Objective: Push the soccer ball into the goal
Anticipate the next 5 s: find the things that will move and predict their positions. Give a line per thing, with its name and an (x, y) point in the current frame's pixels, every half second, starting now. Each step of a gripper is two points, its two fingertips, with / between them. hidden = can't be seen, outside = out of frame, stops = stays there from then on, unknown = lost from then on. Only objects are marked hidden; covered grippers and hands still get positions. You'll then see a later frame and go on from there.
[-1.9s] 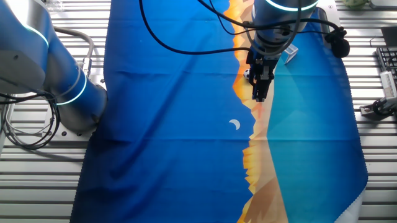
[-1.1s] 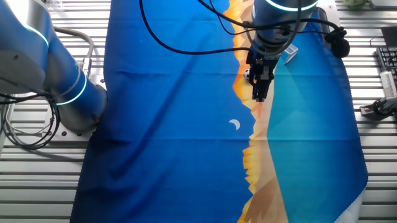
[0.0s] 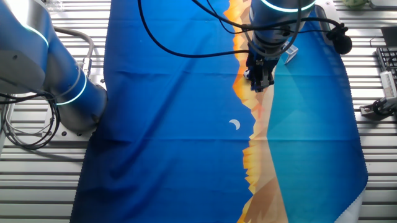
gripper: (252, 78)/(255, 89) (253, 83)/(253, 83) (252, 82)/(252, 82) (248, 86)/(248, 86) (246, 86)/(246, 86) (243, 88)/(243, 88) (242, 88)/(242, 88) (241, 88)/(241, 88) stops

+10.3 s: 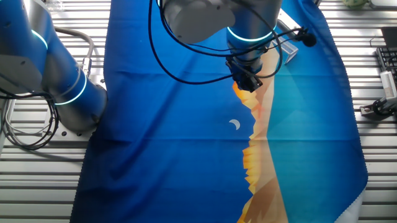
gripper: (242, 88)/(242, 88) (242, 88)/(242, 88) (242, 88)/(242, 88) (247, 88)/(247, 88) (246, 88)/(246, 88) (248, 87)/(248, 87) stops

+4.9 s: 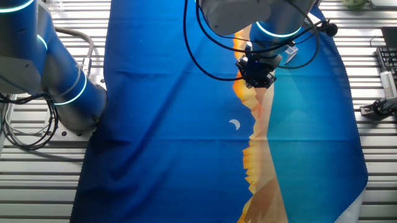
gripper: (250, 86)/(250, 86) (250, 86)/(250, 86) (249, 86)/(249, 86) (249, 86)/(249, 86) (243, 86)/(243, 86) (243, 85)/(243, 85) (244, 83)/(244, 83) (244, 82)/(244, 82) (244, 82)/(244, 82) stops

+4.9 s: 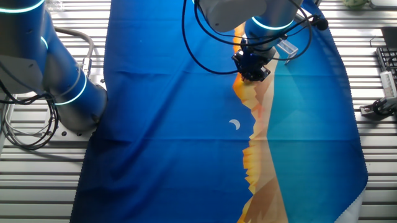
gripper: (246, 78)/(246, 78) (246, 77)/(246, 77) (246, 77)/(246, 77) (247, 78)/(247, 78) (250, 80)/(250, 80) (251, 81)/(251, 81) (252, 82)/(252, 82) (254, 82)/(254, 82) (254, 82)/(254, 82) stops

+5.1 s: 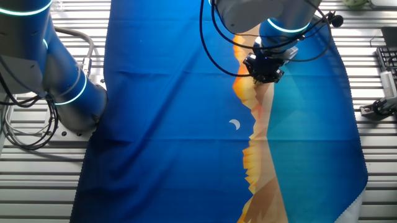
gripper: (257, 83)/(257, 83) (257, 83)/(257, 83) (259, 79)/(259, 79) (259, 78)/(259, 78) (259, 79)/(259, 79) (258, 84)/(258, 84) (263, 85)/(263, 85) (267, 85)/(267, 85) (273, 85)/(273, 85) stops

